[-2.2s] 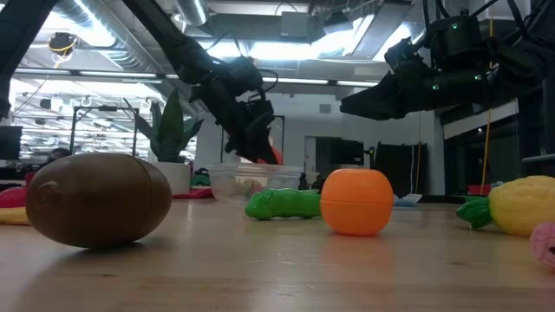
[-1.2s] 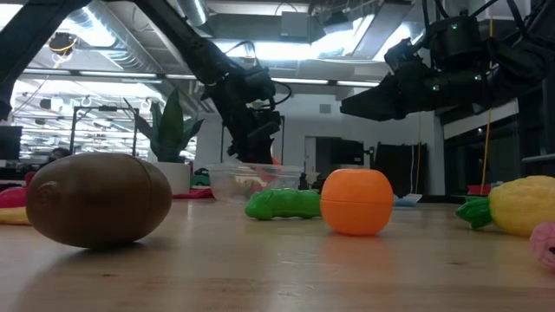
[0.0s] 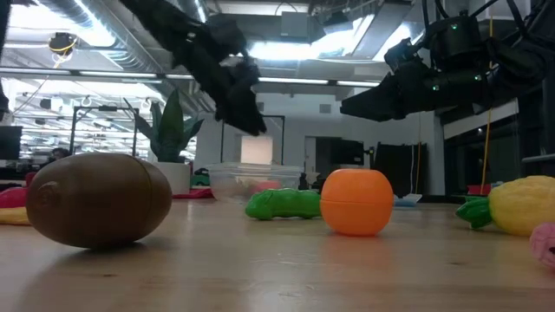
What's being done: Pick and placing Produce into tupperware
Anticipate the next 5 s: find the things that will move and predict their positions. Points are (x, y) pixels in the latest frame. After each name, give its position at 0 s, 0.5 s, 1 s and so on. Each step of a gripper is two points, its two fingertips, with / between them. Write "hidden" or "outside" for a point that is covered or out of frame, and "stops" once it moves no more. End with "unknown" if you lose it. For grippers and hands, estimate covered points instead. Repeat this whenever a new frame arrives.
robot's left gripper: (258, 134)/(264, 130) (222, 99)/(221, 90) (173, 87)/(153, 70) (177, 93)/(161, 76) (136, 99)/(118, 83) (71, 120)/(51, 102) (35, 176)/(11, 170) (23, 192)/(2, 192) (26, 206)/(4, 209) (27, 215)/(5, 221) (24, 216)/(15, 219)

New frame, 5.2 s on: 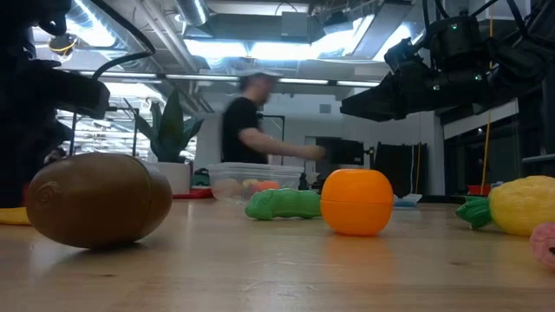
crimson plush produce: (19, 198) (56, 167) (143, 103) (201, 68) (206, 75) (211, 89) (226, 107) (244, 117) (248, 127) (246, 134) (246, 145)
robot's left gripper: (25, 216)/(13, 219) (63, 184)/(58, 183) (156, 108)/(154, 105) (218, 69)/(216, 63) (223, 69)/(221, 64) (220, 98)/(224, 96) (230, 120)/(235, 119) (257, 122)/(261, 121) (259, 141)/(262, 141) (254, 139)/(257, 139) (250, 151)/(253, 151)
robot's right gripper: (342, 104)/(340, 111) (342, 105)/(340, 111) (342, 105)/(340, 111) (346, 93)/(339, 103) (346, 94)/(339, 103) (340, 102)/(340, 109) (340, 102)/(340, 109) (340, 103)/(340, 109) stops

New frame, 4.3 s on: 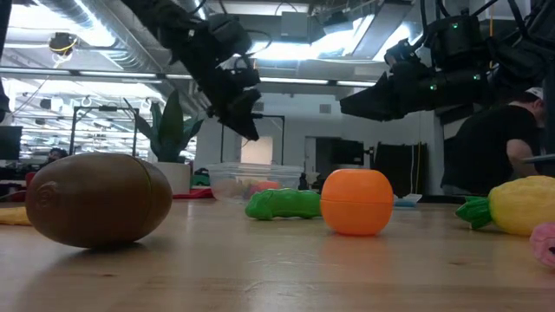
crimson plush produce: (246, 129) (246, 141) (245, 153) (245, 166) (246, 174) (246, 181) (246, 187) stops
robot's left gripper: (253, 139)/(256, 139) (252, 143)/(255, 144) (248, 170)/(251, 172) (248, 169)/(252, 172) (268, 126)/(272, 127) (271, 80)/(272, 77) (248, 72)/(246, 69) (247, 69)/(244, 64) stops
robot's right gripper: (340, 104)/(341, 111) (340, 106)/(341, 112) (341, 109)/(341, 115) (341, 109)/(341, 115) (340, 107)/(341, 108) (347, 90)/(342, 96) (354, 81)/(343, 89) (361, 88)/(351, 95) (400, 72)/(387, 81) (435, 73)/(422, 82) (453, 56)/(436, 71)

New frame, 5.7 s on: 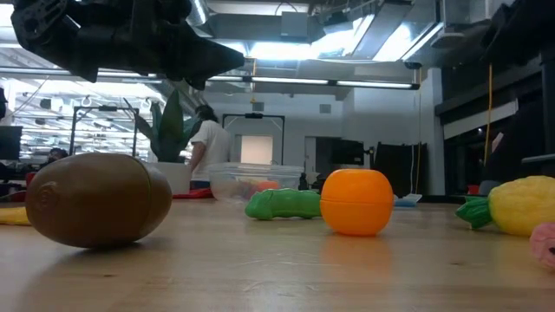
robot's left gripper: (244, 61)/(243, 58) (244, 60)/(243, 59) (243, 66)/(243, 66) (242, 71)/(241, 69) stops
robot's right gripper: (517, 34)/(492, 62) outside/(535, 90) outside/(535, 100) outside/(528, 104) (540, 60)/(511, 105) (539, 168)/(517, 175) (528, 211)/(516, 206) (537, 214)/(526, 208) (533, 242)/(524, 226) (533, 244)/(525, 230) (530, 241)/(525, 232)

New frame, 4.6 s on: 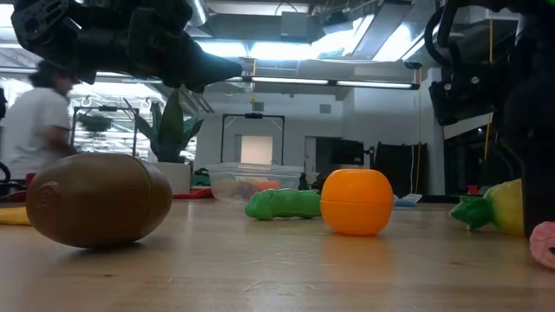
yellow plush pineapple: (512, 208) (508, 205) (441, 143) (395, 51) (381, 54) (366, 56) (351, 57) (331, 55) (292, 66) (256, 62) (248, 59)
robot's left gripper: (242, 71)/(241, 71) (242, 72)/(241, 70) (243, 73)/(240, 70) (242, 76)/(239, 73) (242, 76)/(240, 74) (241, 76)/(240, 75) (242, 73)/(242, 73) (245, 71)/(246, 68) (248, 61)/(251, 52) (249, 51)/(250, 40) (249, 51)/(250, 40)
robot's right gripper: (532, 243)/(525, 231) (527, 238)/(521, 229) (445, 163)/(445, 167) (392, 63)/(393, 74) (350, 55)/(349, 69) (351, 56)/(348, 68) (338, 62)/(335, 74) (322, 56)/(318, 67) (280, 69)/(279, 78) (244, 63)/(243, 73) (239, 60)/(238, 70)

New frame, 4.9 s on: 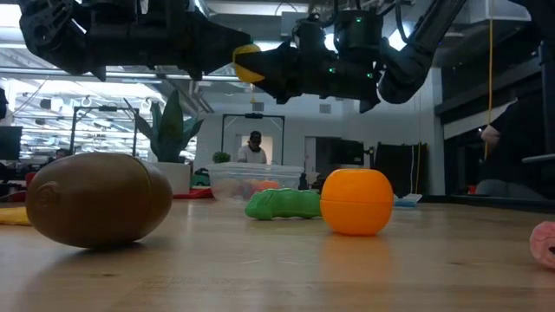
yellow plush pineapple: (248, 59) (248, 61) (249, 63) (249, 67) (247, 71) (234, 69) (223, 77) (221, 90) (223, 95) (228, 115) (235, 122)
robot's left gripper: (249, 51)/(250, 40) (259, 50)/(260, 41) (259, 52)/(260, 46) (259, 53)/(260, 49) (258, 59)/(259, 55) (244, 55)/(245, 51) (232, 62)/(234, 59) (231, 79)/(235, 77) (230, 80)/(234, 78) (239, 107)/(243, 106) (248, 119)/(251, 119)
robot's right gripper: (239, 61)/(238, 70) (239, 61)/(238, 71) (239, 63)/(238, 72) (239, 62)/(238, 72) (239, 49)/(238, 67) (256, 61)/(254, 79) (282, 75)/(281, 91) (311, 86)/(323, 96) (310, 88)/(322, 99) (309, 94)/(318, 106) (307, 104)/(316, 114)

